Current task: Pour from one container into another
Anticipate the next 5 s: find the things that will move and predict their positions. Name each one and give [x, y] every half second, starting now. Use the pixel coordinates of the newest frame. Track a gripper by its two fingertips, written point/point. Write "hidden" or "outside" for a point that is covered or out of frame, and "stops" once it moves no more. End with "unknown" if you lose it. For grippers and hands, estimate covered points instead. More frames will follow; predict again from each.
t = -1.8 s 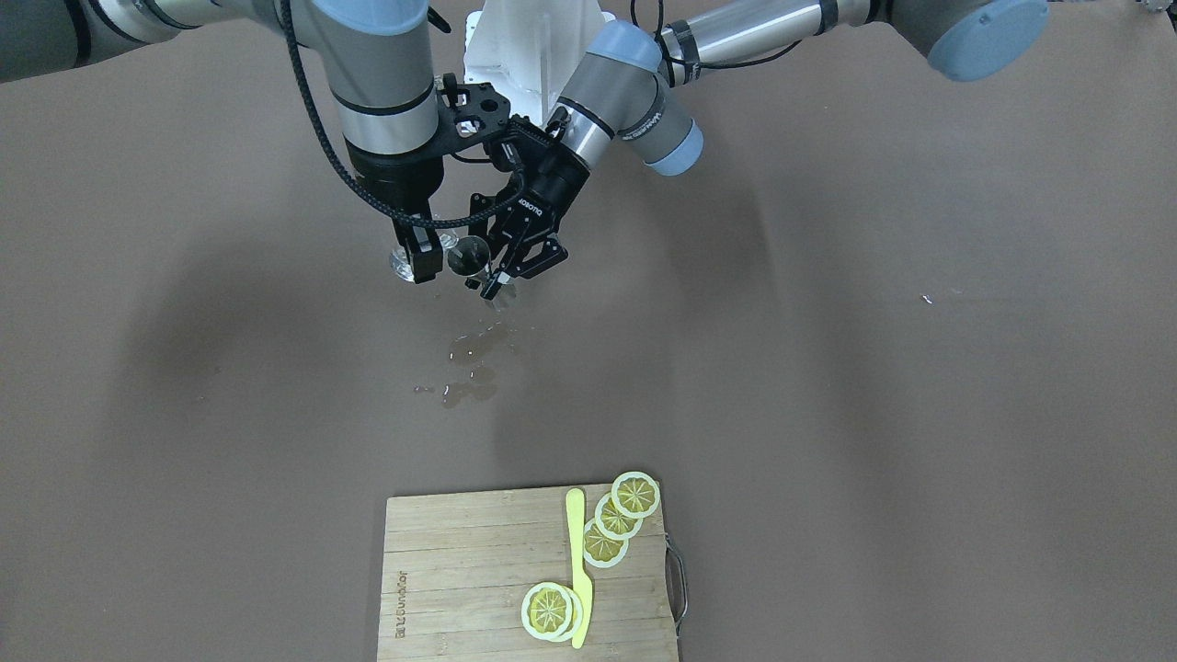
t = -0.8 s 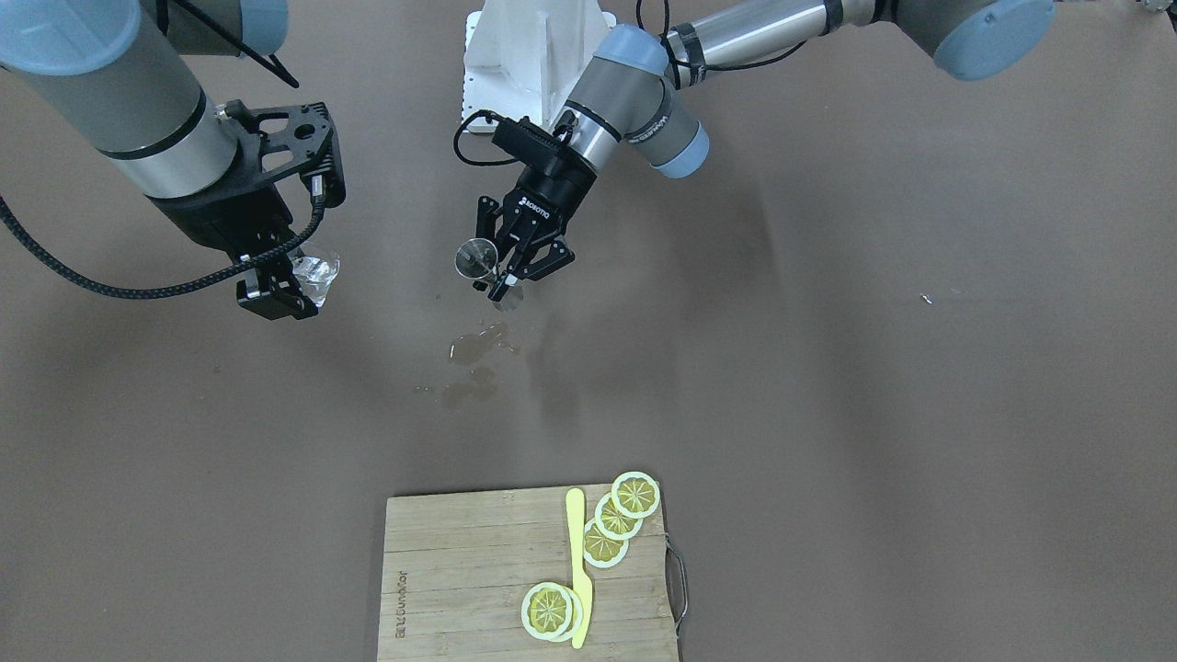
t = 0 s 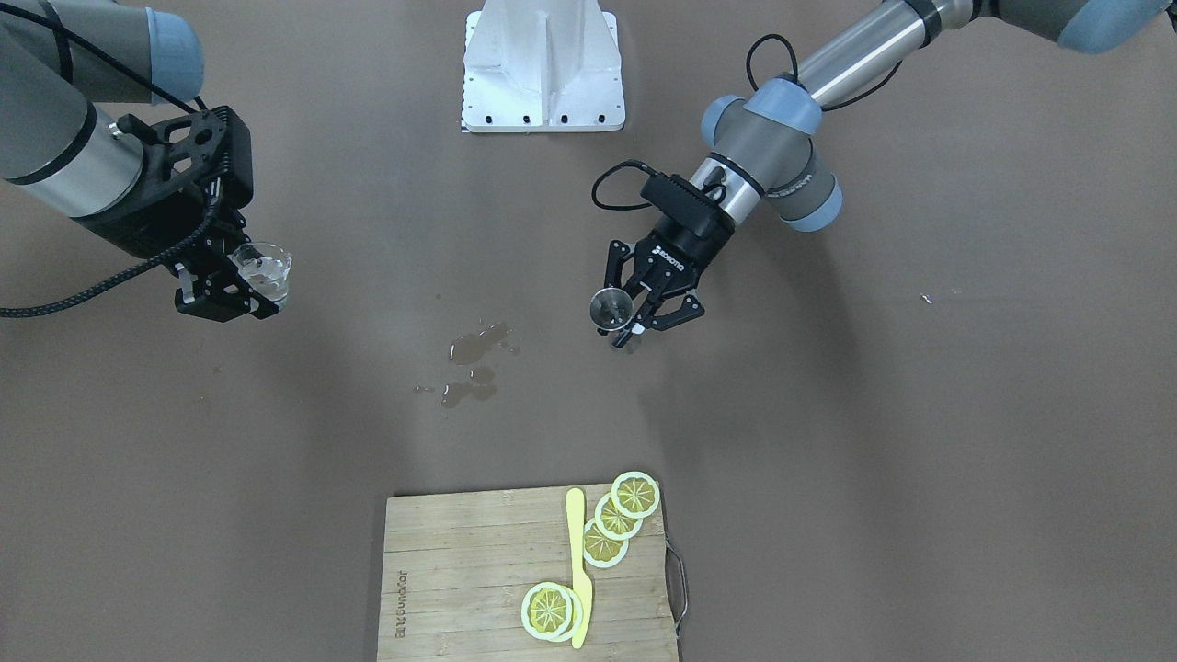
small clear glass cup: [263, 274] [203, 289] [162, 311] [130, 325] [107, 341] [96, 357] [108, 374] [119, 391] [128, 388] [136, 381] [144, 375]
metal double-cone jigger: [618, 322] [728, 327] [815, 308] [884, 295] [968, 302] [1014, 302] [974, 286] [934, 269] [920, 264] [911, 261] [903, 258]
robot's left gripper: [612, 345]/[600, 335] [720, 357]/[708, 346] [818, 318]/[806, 307] [875, 317]/[862, 307] [978, 338]/[963, 331] [1029, 322]/[1012, 316] [993, 313]/[977, 308] [928, 290]/[913, 286] [924, 289]/[910, 286] [917, 281]/[903, 280] [906, 275]/[889, 273]
robot's right gripper: [270, 274]/[274, 311] [220, 279]/[219, 317] [175, 314]/[174, 353] [151, 315]/[150, 352] [128, 323]/[127, 358] [112, 355]/[104, 392] [119, 385]/[102, 423] [149, 388]/[128, 425] [167, 375]/[150, 409] [169, 368]/[154, 401] [168, 365]/[153, 398]

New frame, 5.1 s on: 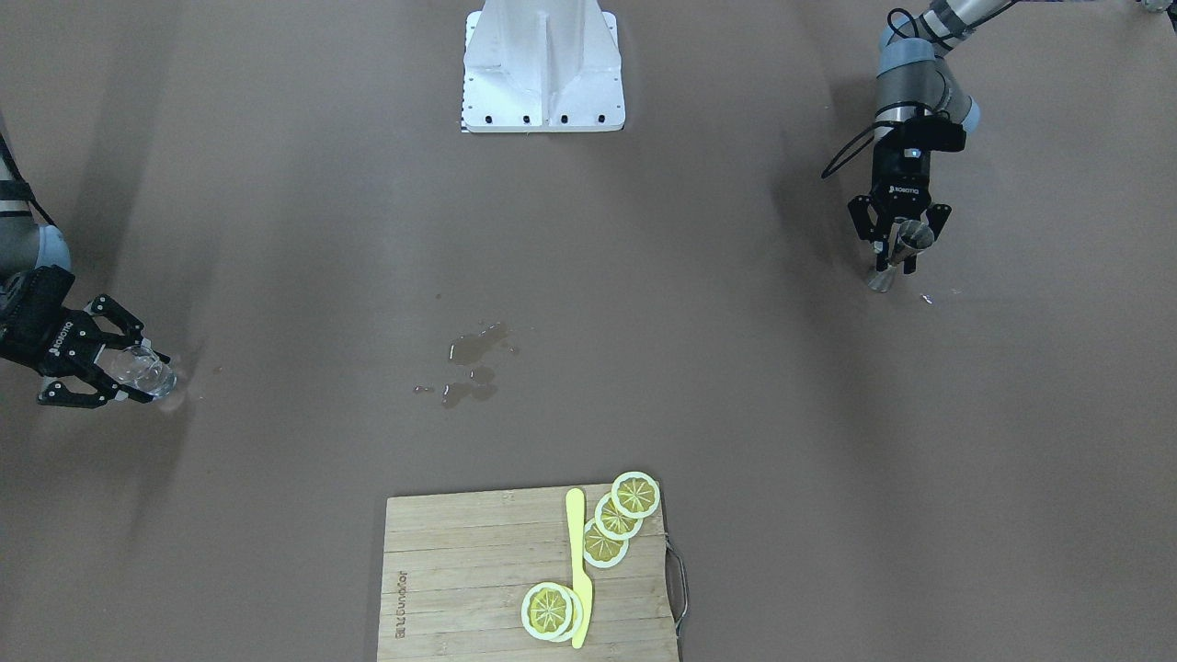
robot's left gripper: [906, 275]/[886, 272] [918, 270]/[873, 265] [941, 240]/[879, 230] [950, 232]/[887, 212] [1007, 253]/[943, 230] [1094, 283]/[1027, 279] outside/[1133, 265] outside outside outside outside
robot's right gripper: [168, 365]/[153, 398] [172, 364]/[158, 396] [179, 365]/[166, 396] [184, 364]/[171, 396] [185, 348]/[160, 407] [181, 345]/[156, 406] [162, 338]/[131, 402] [98, 360]/[41, 430] outside outside outside

